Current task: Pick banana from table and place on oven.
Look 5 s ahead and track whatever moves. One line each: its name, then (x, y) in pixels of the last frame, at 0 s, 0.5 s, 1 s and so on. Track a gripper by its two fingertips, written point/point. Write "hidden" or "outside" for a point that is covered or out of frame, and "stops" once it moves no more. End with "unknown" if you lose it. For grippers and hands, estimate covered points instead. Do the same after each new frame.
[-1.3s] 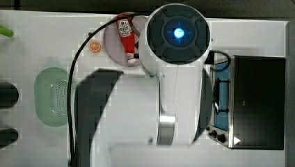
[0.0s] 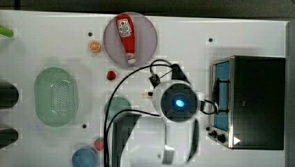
peeled toy banana: (159, 95) hidden hidden hidden hidden hidden hidden (270, 83) (267, 86) (264, 90) (261, 90)
gripper: (169, 105)/(155, 85) (163, 115)/(152, 99) (159, 106)/(150, 93) (155, 108)/(151, 102) (154, 105)/(150, 99) (160, 88)/(154, 80) (195, 92)/(189, 81) (255, 98)/(251, 88) (277, 110)/(270, 102) (284, 114)/(267, 99) (267, 104)/(245, 89)

